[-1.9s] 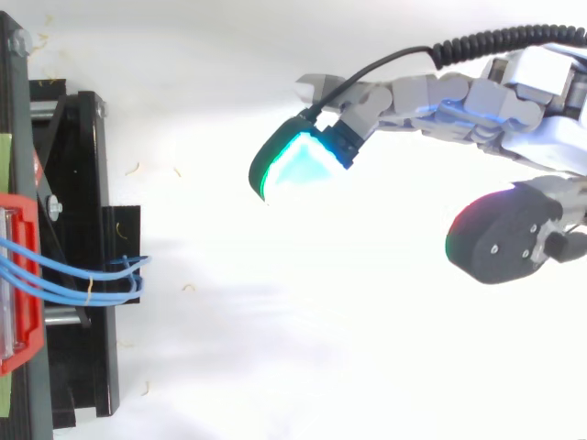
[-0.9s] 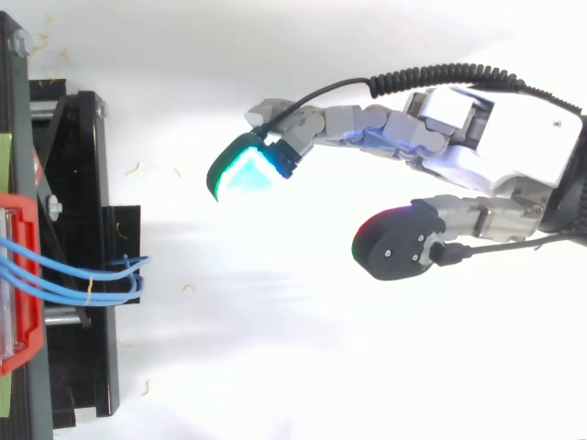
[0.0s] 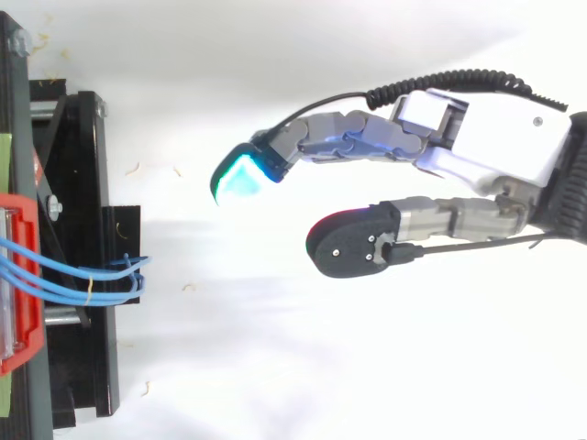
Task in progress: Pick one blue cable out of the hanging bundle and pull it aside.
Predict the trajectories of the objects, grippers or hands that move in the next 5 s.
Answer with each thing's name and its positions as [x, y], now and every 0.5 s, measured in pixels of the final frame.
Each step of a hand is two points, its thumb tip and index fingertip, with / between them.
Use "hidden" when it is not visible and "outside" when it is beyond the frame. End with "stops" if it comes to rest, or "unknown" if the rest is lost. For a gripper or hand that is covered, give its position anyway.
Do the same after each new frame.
blue cable: [81, 271] [81, 271] [80, 279] [79, 287] [81, 306] [91, 319] [90, 308] [91, 282] [95, 263] [111, 267] [127, 243]
bundle of blue cables: [73, 291] [73, 291] [73, 296] [73, 300] [77, 318] [82, 334] [81, 327] [81, 301] [83, 281] [94, 283] [105, 262]
robot hand with glowing fingertip sensors: [306, 235]/[221, 202] [253, 240]/[171, 203] [208, 285]/[133, 243] [163, 330]/[96, 282] [131, 381]/[77, 334] [120, 400]/[93, 366] [99, 386]/[91, 361] [96, 357]/[95, 343] [98, 335]/[102, 329] [121, 337]/[121, 328] [145, 317]/[149, 297]

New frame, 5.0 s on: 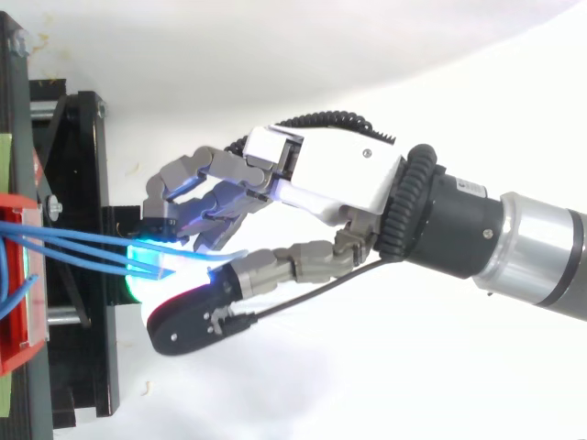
blue cable: [127, 243] [127, 231] [127, 229] [131, 218] [136, 206] [139, 198] [145, 191] [148, 180] [145, 193] [139, 211] [138, 219]
bundle of blue cables: [105, 262] [105, 254] [105, 264] [111, 257] [117, 249] [120, 244] [113, 248] [94, 250] [87, 250] stops
robot hand with glowing fingertip sensors: [145, 317]/[149, 297] [130, 251]/[151, 266] [131, 269]/[145, 273] [139, 259]/[151, 263] [147, 248]/[156, 252] [152, 241]/[160, 244] [168, 262]/[164, 242] [178, 228]/[172, 229] [172, 233]/[169, 238] [163, 251]/[161, 253] [155, 227]/[153, 246]

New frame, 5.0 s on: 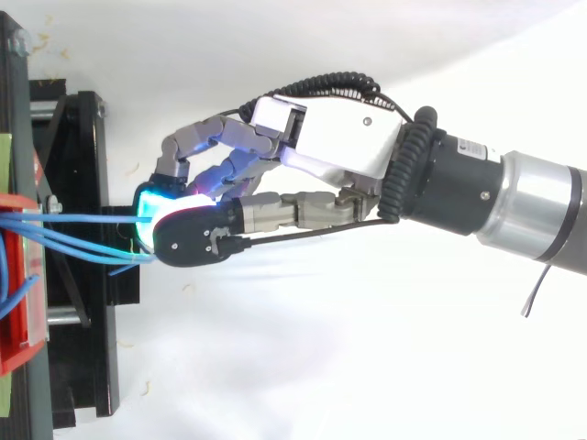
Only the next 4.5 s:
blue cable: [138, 219] [136, 226] [144, 236] [152, 246] [156, 256] [157, 266] [159, 276] stops
bundle of blue cables: [84, 249] [84, 249] [86, 257] [87, 265] [87, 269] [87, 271] stops
robot hand with glowing fingertip sensors: [155, 227]/[153, 246] [138, 238]/[144, 249] [158, 252]/[169, 261] [178, 265]/[193, 273] [187, 274]/[200, 280] [193, 281]/[203, 287] [199, 288]/[205, 293] stops

